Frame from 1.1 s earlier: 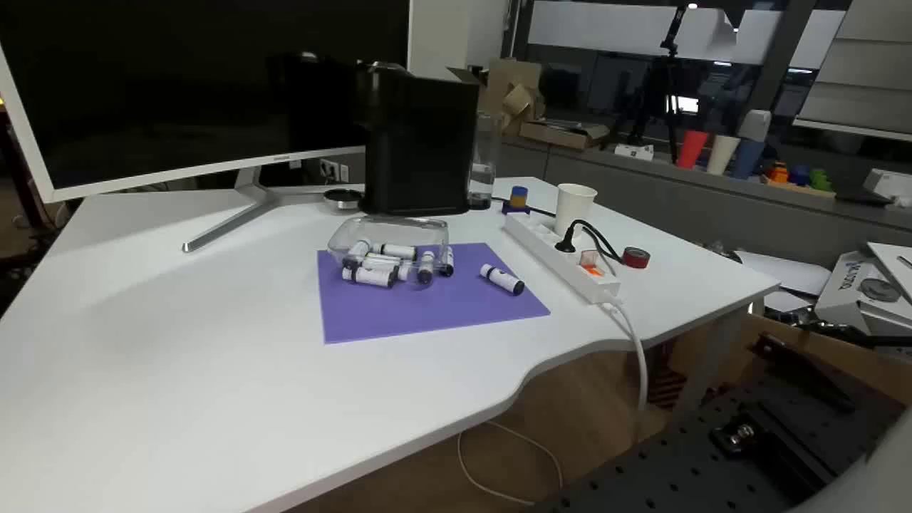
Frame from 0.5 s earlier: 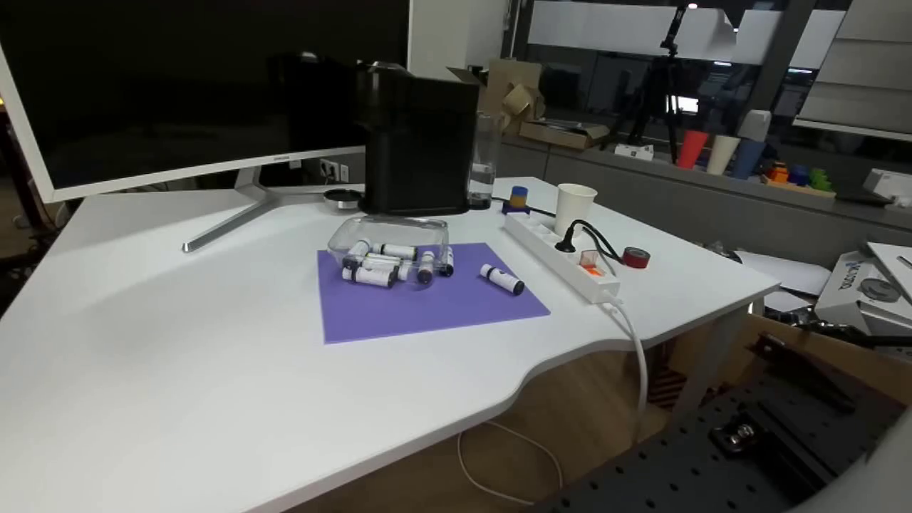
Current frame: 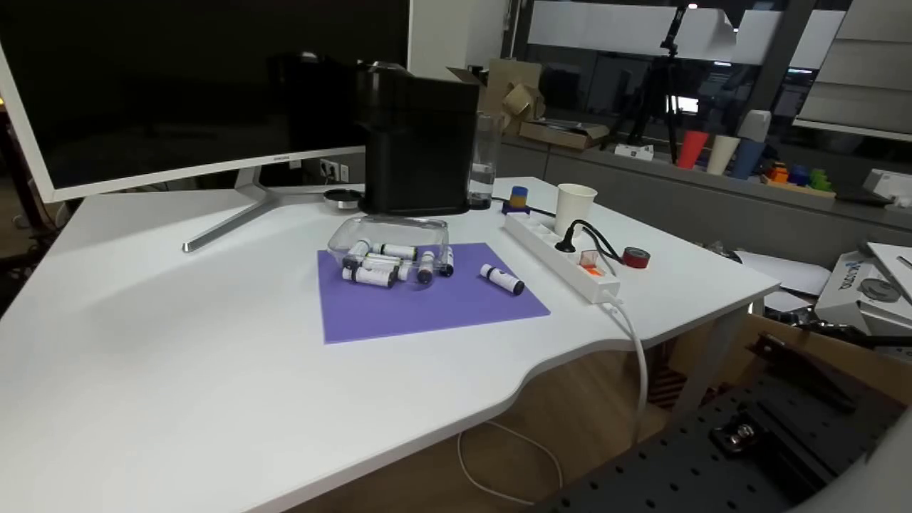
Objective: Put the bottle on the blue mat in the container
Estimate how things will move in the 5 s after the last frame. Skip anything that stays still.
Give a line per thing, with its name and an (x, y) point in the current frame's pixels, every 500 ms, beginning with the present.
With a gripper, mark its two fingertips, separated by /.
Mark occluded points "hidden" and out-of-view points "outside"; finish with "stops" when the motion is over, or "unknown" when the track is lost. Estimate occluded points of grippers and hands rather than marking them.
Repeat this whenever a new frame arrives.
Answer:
small white bottle with black cap: (502, 279) (502, 279) (502, 279) (502, 279) (502, 279) (502, 279) (502, 279) (502, 279) (502, 279) (506, 277) (500, 238)
gripper: outside (489, 18)/(426, 12) (531, 97)/(482, 85) (525, 101)/(479, 97) (523, 160)/(483, 168) (535, 217)/(496, 227) (537, 235)/(498, 246) (531, 253)/(493, 266) (523, 265)/(492, 277) (510, 275)/(497, 280) (503, 239)/(492, 244)

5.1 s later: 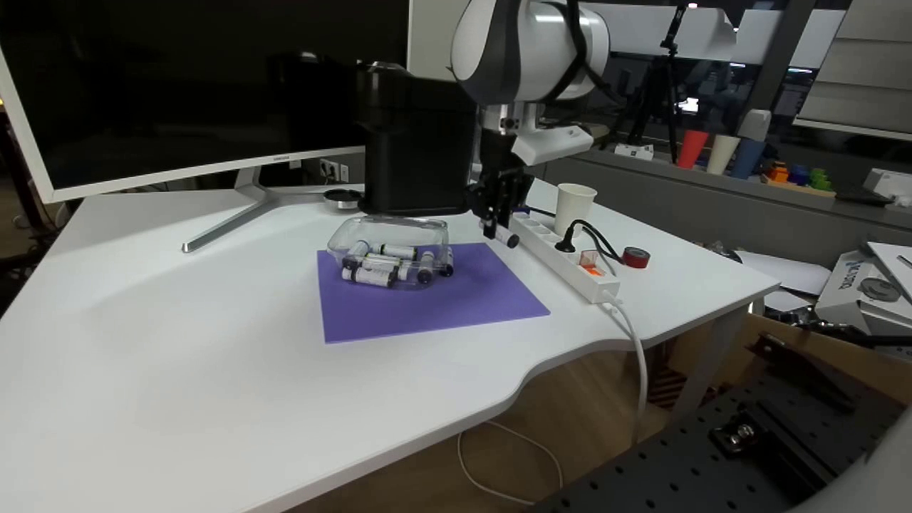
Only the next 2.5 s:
small white bottle with black cap: (499, 232) (461, 208) (432, 206) (416, 235) (405, 251) (408, 251)
gripper: (500, 231)/(490, 235) (463, 192)/(453, 196) (432, 206)/(423, 211) (418, 239)/(411, 246) (405, 241)/(395, 251) (414, 217)/(388, 235)

